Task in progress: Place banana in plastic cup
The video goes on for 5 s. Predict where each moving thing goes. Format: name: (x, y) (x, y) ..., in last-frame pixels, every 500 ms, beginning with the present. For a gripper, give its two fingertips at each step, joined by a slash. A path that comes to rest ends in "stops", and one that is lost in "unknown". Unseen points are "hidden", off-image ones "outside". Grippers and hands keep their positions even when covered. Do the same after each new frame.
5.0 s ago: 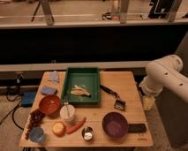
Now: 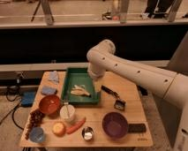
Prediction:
robot's right gripper: (96, 92)/(88, 74) (88, 91)/(80, 73) (83, 91)/(76, 74) (79, 91)/(72, 74) (75, 92)/(68, 75) (74, 93)/(68, 77) (77, 95)/(71, 79) (79, 99)/(76, 83) (80, 101)/(79, 86) (81, 97)/(81, 91) (80, 94)/(80, 93)

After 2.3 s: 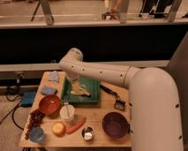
peeled banana: (80, 91) (80, 91) (80, 91) (80, 91) (79, 91) (79, 91) (80, 90) (81, 88) stops
robot's right gripper: (75, 92)/(68, 76) (75, 93)/(68, 77) (79, 98)/(74, 82) (80, 100)/(78, 85) (81, 99)/(80, 90) (80, 95)/(80, 93) (81, 91)/(81, 89) (82, 93)/(82, 87) (84, 90)/(83, 86) (82, 93)/(81, 86) (84, 91)/(83, 87)

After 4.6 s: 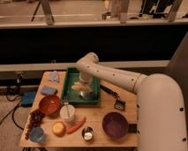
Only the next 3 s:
peeled banana: (82, 87) (82, 87) (82, 86) (80, 86) (75, 88) (69, 93) (62, 100)
robot's right gripper: (83, 93)/(82, 85) (83, 90)/(83, 87) (84, 90)/(83, 85) (82, 90)/(82, 88) (77, 91)/(76, 88) (71, 95)/(70, 92) (65, 101)/(63, 98)

